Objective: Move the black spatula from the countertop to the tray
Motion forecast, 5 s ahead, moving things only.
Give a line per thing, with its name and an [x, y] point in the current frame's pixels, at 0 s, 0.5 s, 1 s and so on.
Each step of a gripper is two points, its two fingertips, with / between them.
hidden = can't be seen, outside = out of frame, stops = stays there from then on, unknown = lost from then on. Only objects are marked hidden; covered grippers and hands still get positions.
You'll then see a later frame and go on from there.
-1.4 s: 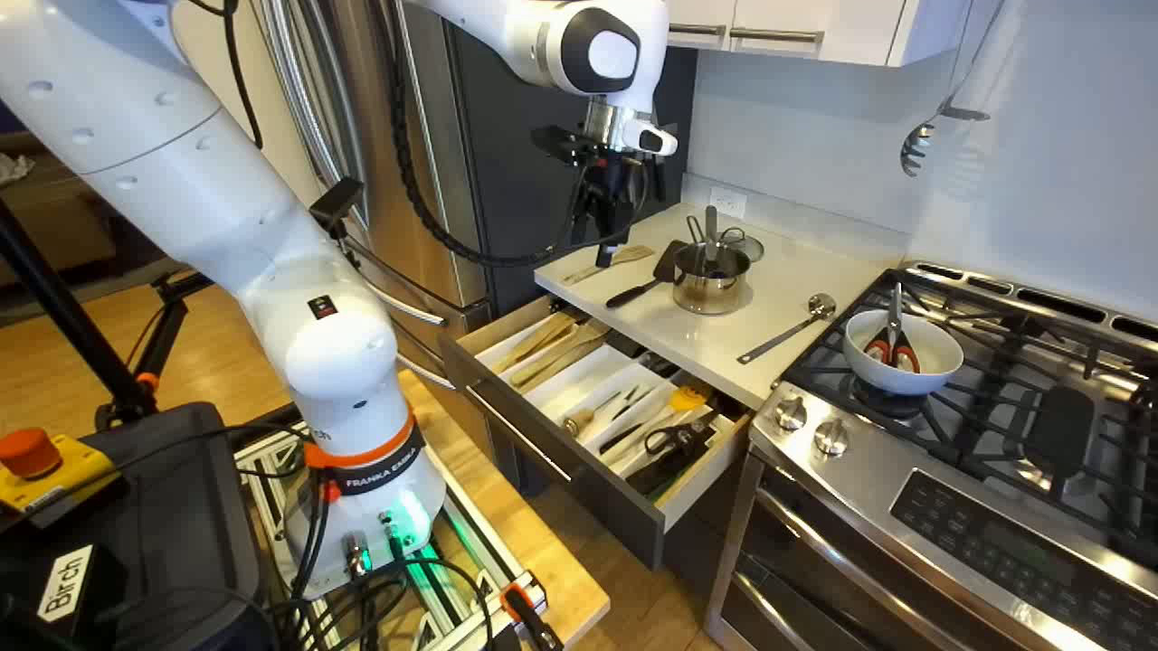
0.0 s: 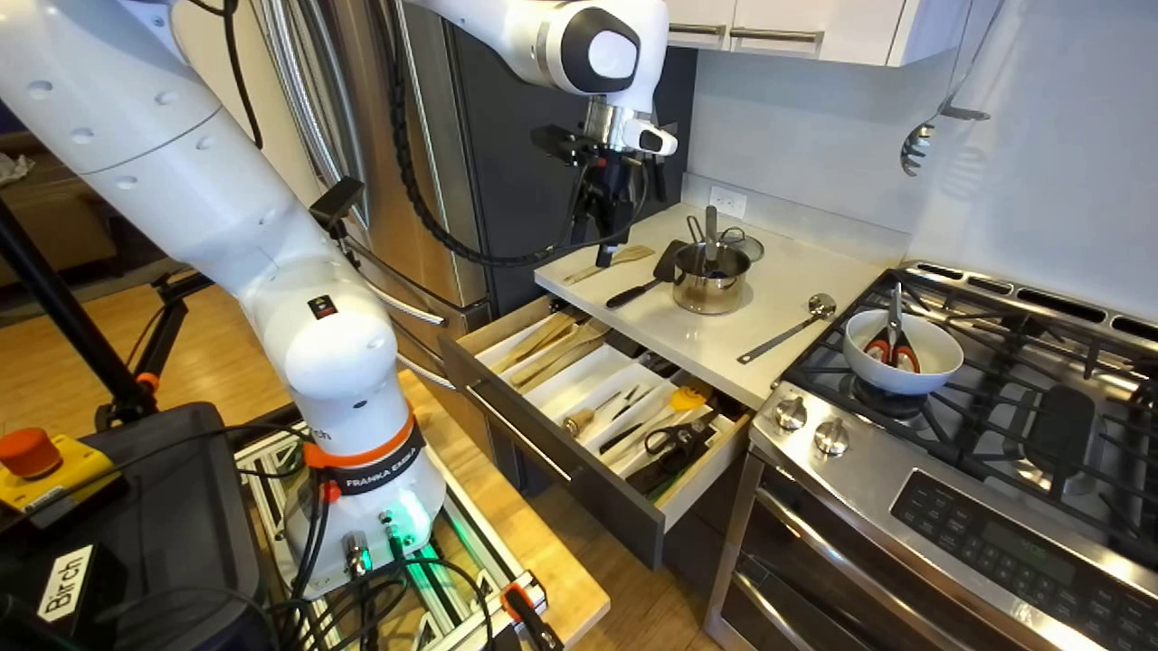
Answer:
gripper: [604, 267]/[579, 248] [604, 267]/[579, 248] [604, 267]/[579, 248] [604, 267]/[579, 248] [596, 286]/[575, 268] [588, 331]/[569, 314] [630, 299]/[611, 280] [627, 284]/[607, 263] [635, 289]/[613, 270] [633, 302]/[615, 288] [631, 303]/[623, 296]

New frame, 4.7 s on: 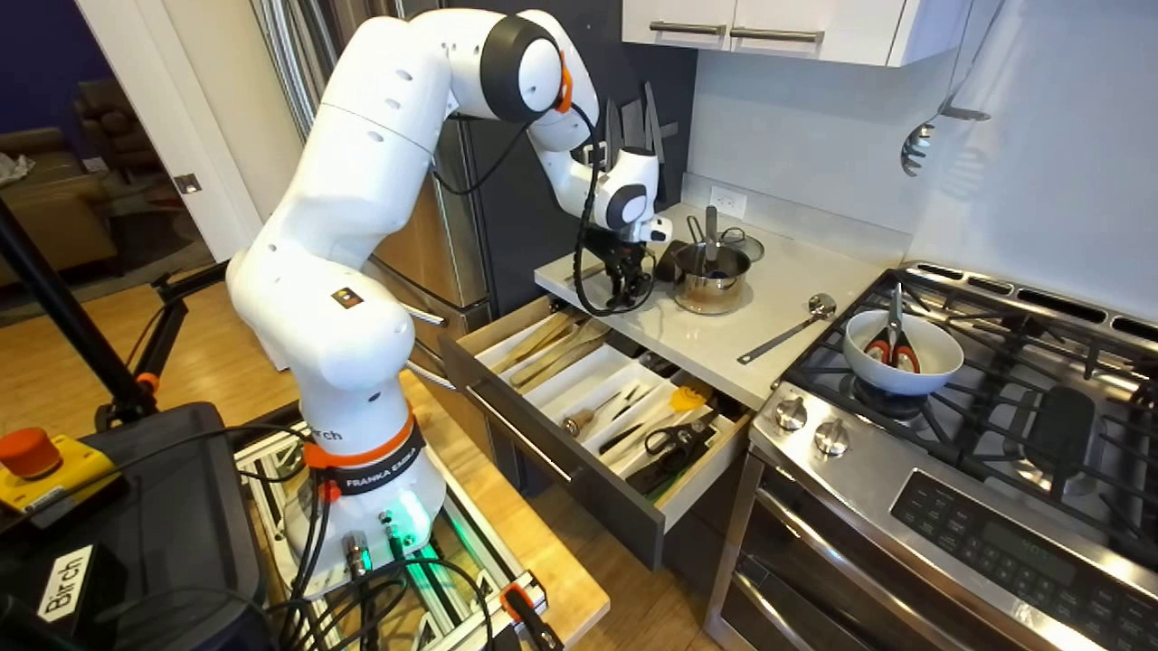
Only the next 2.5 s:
black spatula: [651, 275] [648, 275] [628, 273] [581, 306] [577, 341] [583, 369]
gripper: [632, 306]/[618, 295] [627, 298]/[619, 292] [617, 272]/[607, 265] [595, 262]/[584, 251] [573, 250]/[563, 236] [591, 299]/[578, 271]

